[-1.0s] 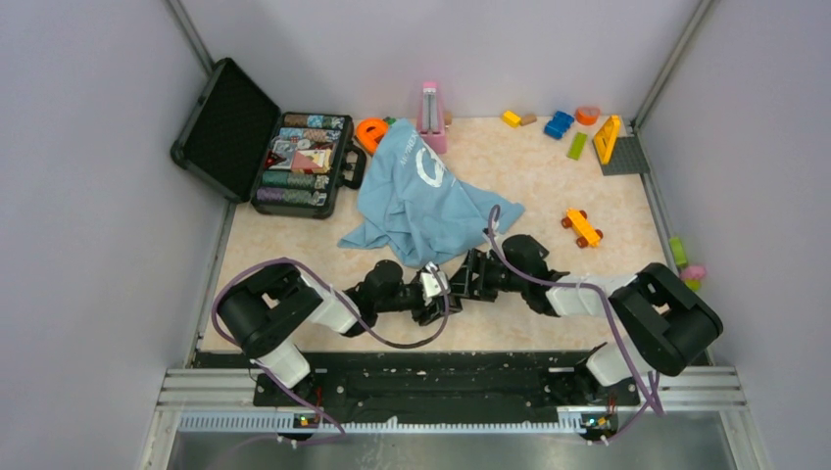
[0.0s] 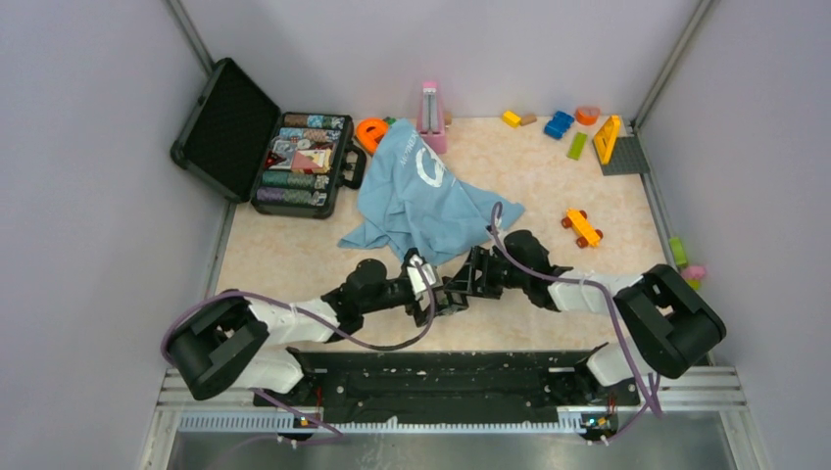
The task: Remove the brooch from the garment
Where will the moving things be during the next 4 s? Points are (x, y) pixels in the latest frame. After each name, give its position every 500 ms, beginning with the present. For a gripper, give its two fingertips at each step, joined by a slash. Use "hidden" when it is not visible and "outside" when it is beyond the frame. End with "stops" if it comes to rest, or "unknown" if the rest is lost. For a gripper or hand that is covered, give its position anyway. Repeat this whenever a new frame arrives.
small black square box: (452, 300) (452, 300) (453, 300) (453, 300) (454, 299) (462, 294) (494, 274) (509, 273) (509, 273)
robot's left gripper: (438, 270)/(451, 306) (431, 283)/(444, 317) (437, 282)/(450, 315) (438, 280)/(451, 311) (440, 274)/(454, 308) (431, 270)/(446, 305) (409, 266)/(434, 293) (391, 260)/(421, 282) (322, 236)/(359, 240)
robot's right gripper: (447, 287)/(463, 291) (447, 287)/(463, 291) (447, 288)/(463, 291) (447, 288)/(463, 292) (447, 288)/(464, 292) (455, 281)/(474, 284) (488, 265)/(511, 269) (495, 267)/(530, 272) (540, 223)/(575, 233)

